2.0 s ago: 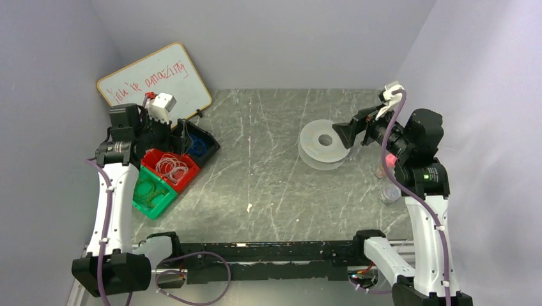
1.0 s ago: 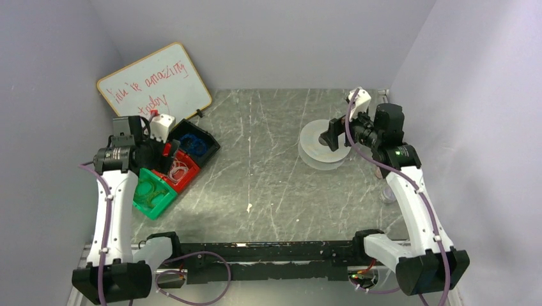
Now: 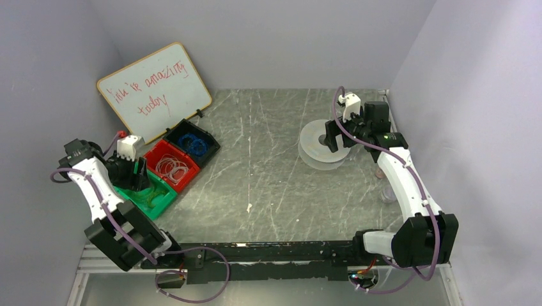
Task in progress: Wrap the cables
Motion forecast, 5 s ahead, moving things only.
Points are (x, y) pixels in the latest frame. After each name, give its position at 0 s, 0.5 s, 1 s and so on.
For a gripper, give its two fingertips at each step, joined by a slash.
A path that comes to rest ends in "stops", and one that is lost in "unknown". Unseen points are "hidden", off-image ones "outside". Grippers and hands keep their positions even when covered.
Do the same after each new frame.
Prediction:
thin green cable: (153, 195) (153, 195) (153, 195) (153, 195) (153, 195) (153, 195) (153, 195) (153, 195) (153, 195) (156, 188) (219, 175)
robot's left gripper: (137, 181)/(151, 185) (141, 189)/(154, 192) (149, 192)/(160, 196) (150, 193)/(159, 196) (146, 193)/(155, 197) (150, 199)/(157, 204) (152, 202)/(156, 204) (151, 196)/(151, 196) (145, 163)/(145, 163) (173, 92)/(173, 92) (247, 94)/(247, 94)
robot's right gripper: (325, 141)/(345, 131) (326, 142)/(346, 132) (331, 148)/(351, 139) (332, 149)/(352, 140) (331, 150)/(350, 141) (330, 151)/(350, 142) (330, 151)/(350, 142) (330, 150)/(348, 141) (330, 136)/(349, 126) (317, 134)/(334, 120) (289, 121)/(302, 102)

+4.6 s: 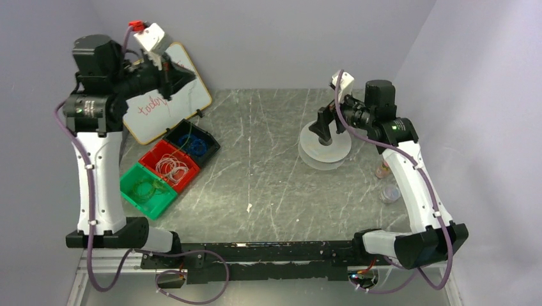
thin green cable: (159, 182) (242, 173) (298, 167) (298, 167) (298, 166) (296, 164) (294, 163) (284, 154) (272, 145) stops
robot's left gripper: (195, 76)/(195, 76) (250, 100)/(250, 100) (251, 124)/(253, 125) (241, 114)/(253, 126) (201, 118)/(217, 125) (182, 129)/(199, 134) (182, 126)/(199, 131) (190, 109)/(204, 115) (231, 109)/(241, 127) (226, 85)/(240, 104) (248, 97)/(259, 116)
robot's right gripper: (310, 127)/(327, 111) (275, 125)/(285, 107) (262, 142)/(271, 127) (276, 143)/(288, 127) (268, 151)/(281, 134) (273, 158)/(279, 151) (269, 116)/(269, 116) (312, 63)/(312, 63) (285, 81)/(285, 81) (280, 100)/(280, 100) (270, 113)/(270, 113)

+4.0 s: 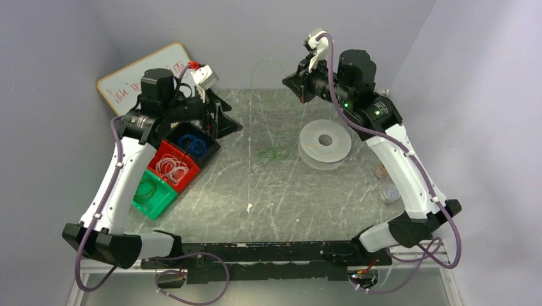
robot's left gripper: (231, 109)/(241, 126) (226, 85)/(240, 104) (248, 97)/(259, 116) (251, 108)/(251, 108) (161, 61)/(161, 61) (200, 64)/(200, 64) (198, 53)/(198, 53) (199, 57)/(199, 57) (153, 43)/(153, 43) (175, 69)/(175, 69) (179, 76)/(179, 76)
robot's right gripper: (285, 80)/(285, 80) (280, 100)/(280, 100) (270, 113)/(270, 113) (267, 124)/(275, 109) (273, 112)/(289, 100) (244, 157)/(254, 149) (239, 167)/(248, 160) (246, 166)/(246, 166) (280, 103)/(280, 103) (280, 147)/(280, 147) (306, 135)/(306, 135)

